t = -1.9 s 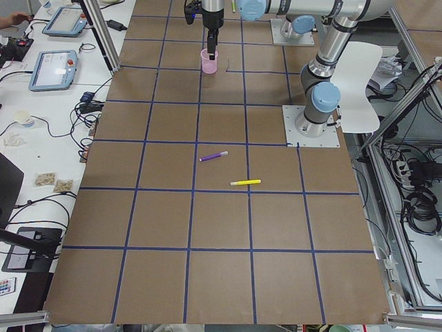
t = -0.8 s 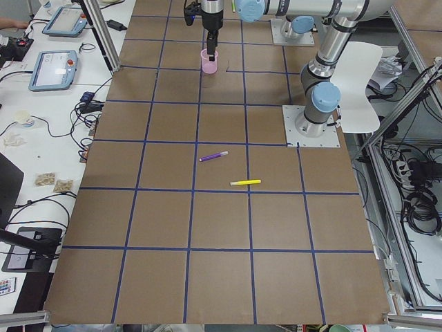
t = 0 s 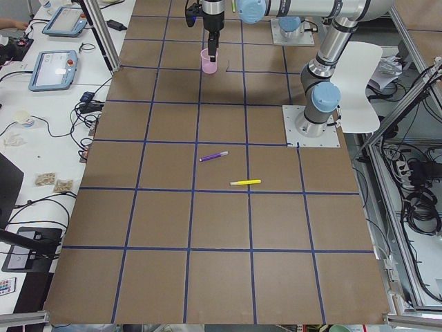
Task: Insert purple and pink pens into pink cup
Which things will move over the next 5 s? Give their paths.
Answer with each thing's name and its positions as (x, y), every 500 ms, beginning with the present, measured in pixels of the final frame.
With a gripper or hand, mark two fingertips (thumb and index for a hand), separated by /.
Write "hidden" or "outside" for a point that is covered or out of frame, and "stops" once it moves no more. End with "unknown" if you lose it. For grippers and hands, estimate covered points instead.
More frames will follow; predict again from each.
pink pen: hidden hidden hidden hidden hidden (214, 14) (214, 14) (213, 12) (210, 9) (207, 5) (207, 12)
robot's left gripper: (213, 63)/(216, 49) (214, 63)/(216, 50) (211, 66)/(213, 52) (208, 89)/(206, 74) (207, 111)/(204, 96) (204, 133)/(199, 117) (205, 151)/(199, 136) (207, 159)/(200, 144) (207, 163)/(201, 147) (208, 164)/(202, 149) (208, 164)/(203, 152)
robot's right gripper: outside outside outside outside/(206, 3) (216, 6)/(207, 11) (215, 11)/(207, 14) (213, 14)/(210, 15) (212, 12)/(210, 12) outside outside (207, 9)/(204, 9)

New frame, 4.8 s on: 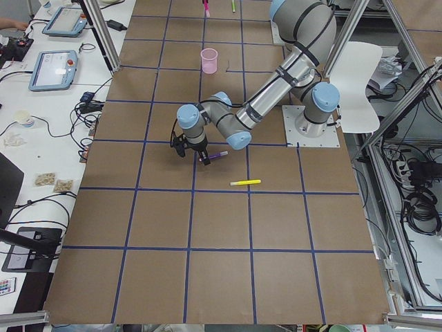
purple pen: (213, 156) (213, 156) (210, 155) (204, 152) (199, 149) (190, 131) (182, 103) (185, 73) (191, 59) (197, 54) (203, 50)
pink pen: (207, 6) (208, 20) (208, 32) (209, 42) (210, 52) hidden hidden (209, 58) stops
robot's left gripper: (208, 164)/(202, 150) (207, 164)/(203, 153) (206, 163)/(203, 156) (204, 160)/(202, 157) (191, 156)/(190, 154) (179, 138)/(178, 135) (172, 104)/(171, 101) (176, 71)/(175, 68) (184, 54)/(183, 51) (192, 49)/(191, 46) (196, 51)/(195, 49)
robot's right gripper: (207, 4)/(204, 4) (209, 16)/(206, 16) (211, 30)/(207, 30) (208, 37)/(205, 37) (209, 44)/(205, 44) (209, 34)/(194, 31) (206, 4)/outside outside outside outside outside

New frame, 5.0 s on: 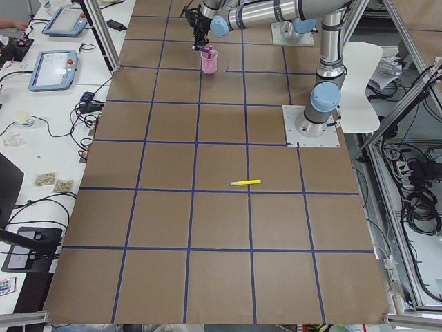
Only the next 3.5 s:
purple pen: (204, 50) (204, 52) (205, 55) (206, 57) stops
human hand: (27, 25)/(26, 29) (28, 14)/(29, 15) (29, 3)/(31, 2) (31, 3)/(33, 2) (32, 3)/(35, 1) outside outside outside
robot's left gripper: (197, 52)/(195, 50) (198, 55)/(197, 53) (199, 56)/(197, 54) (199, 57)/(196, 52) (201, 58)/(195, 47) (193, 56)/(189, 45) (190, 64)/(191, 52) (197, 65)/(197, 52)

